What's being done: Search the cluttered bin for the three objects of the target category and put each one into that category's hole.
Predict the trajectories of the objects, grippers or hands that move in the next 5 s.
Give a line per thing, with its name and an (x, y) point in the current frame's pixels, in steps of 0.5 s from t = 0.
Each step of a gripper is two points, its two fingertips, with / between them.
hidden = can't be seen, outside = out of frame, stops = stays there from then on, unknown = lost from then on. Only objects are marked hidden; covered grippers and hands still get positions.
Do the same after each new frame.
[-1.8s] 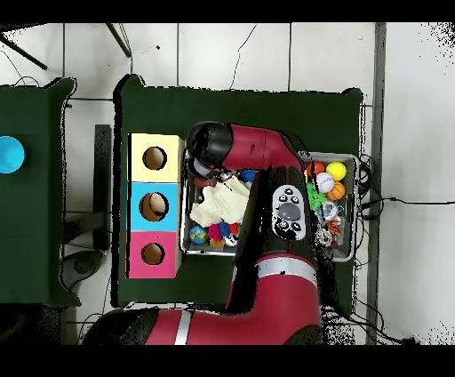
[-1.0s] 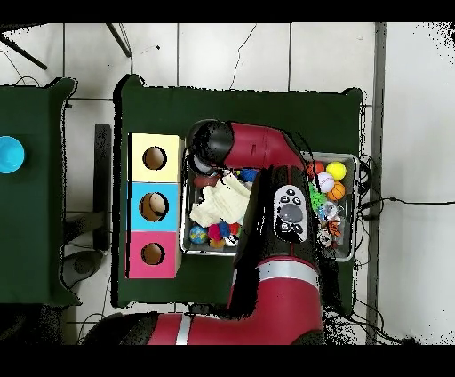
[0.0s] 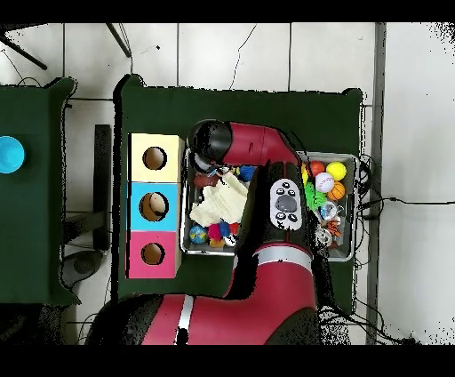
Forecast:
gripper: (218, 155)/(227, 165) (221, 155)/(231, 164) (224, 146)/(234, 154) (224, 144)/(234, 152) (227, 148)/(230, 151) (229, 150)/(229, 150) (228, 151)/(228, 151) (221, 163)/(221, 163) (217, 158)/(217, 158) (217, 152)/(217, 152) (214, 149)/(214, 149)

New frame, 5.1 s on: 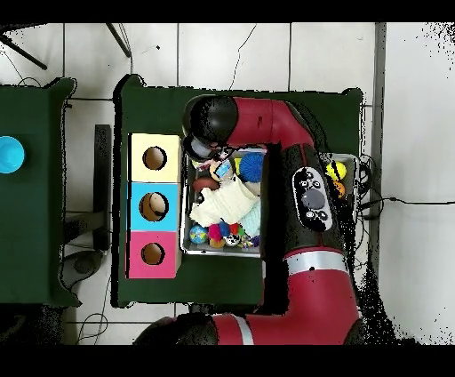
gripper: (214, 147)/(214, 147) (202, 140)/(217, 144) (194, 131)/(209, 133) (186, 127)/(201, 127) (188, 133)/(203, 130) (203, 143)/(217, 138) (217, 138)/(231, 132) (229, 133)/(245, 126) (250, 135)/(266, 129) (267, 146)/(283, 139) (252, 175)/(268, 168)

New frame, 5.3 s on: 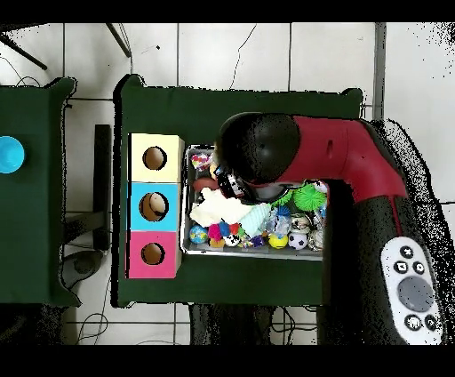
gripper: (241, 189)/(258, 181) (220, 195)/(236, 187) (207, 199)/(222, 191) (207, 196)/(222, 189) (214, 184)/(229, 178) (219, 186)/(233, 181) (220, 190)/(236, 188) (224, 180)/(240, 180) (246, 144)/(262, 146) (238, 134)/(253, 136) (219, 143)/(234, 144)

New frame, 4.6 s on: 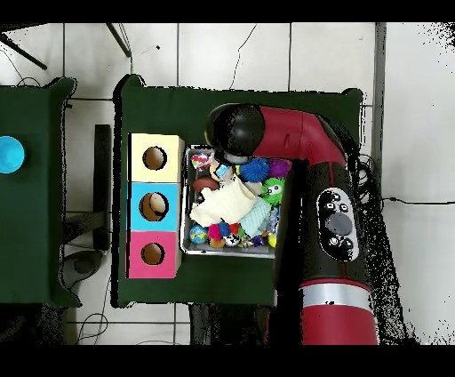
plastic-wrapped blue toy: (223, 167) (223, 167) (223, 167) (223, 167) (223, 167) hidden hidden hidden (209, 170) stops
gripper: (229, 140)/(245, 141) (218, 141)/(233, 142) (222, 138)/(237, 139) (225, 145)/(240, 145) (226, 158)/(241, 159) (221, 159)/(237, 158) (214, 162)/(228, 160) (207, 161)/(220, 159) (203, 155)/(216, 154) (204, 154)/(217, 153) (209, 159)/(222, 157)

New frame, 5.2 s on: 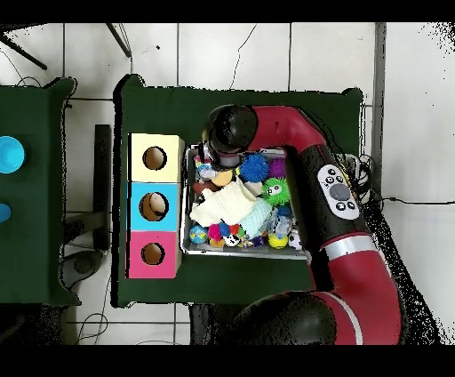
gripper: (210, 160)/(224, 158) (213, 157)/(227, 155) (213, 162)/(228, 160) (219, 163)/(234, 166) (228, 159)/(243, 166) (232, 161)/(247, 170) (225, 164)/(240, 173) (222, 167)/(236, 176) (223, 165)/(236, 175) (222, 164)/(235, 173) (205, 169)/(218, 177)

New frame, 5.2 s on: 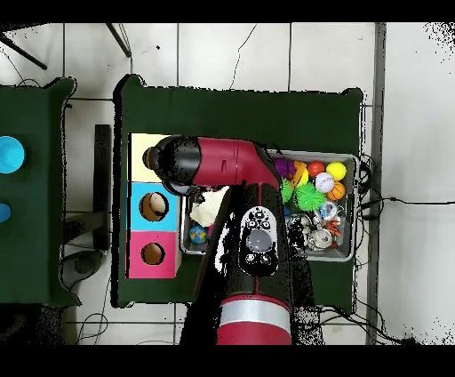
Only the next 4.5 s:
gripper: (200, 172)/(212, 180) (208, 171)/(220, 179) (220, 174)/(230, 182) (204, 176)/(216, 184) (196, 171)/(208, 179) (215, 162)/(226, 170) (215, 161)/(227, 169) (212, 158)/(223, 166) (210, 154)/(221, 161) (208, 154)/(220, 161)

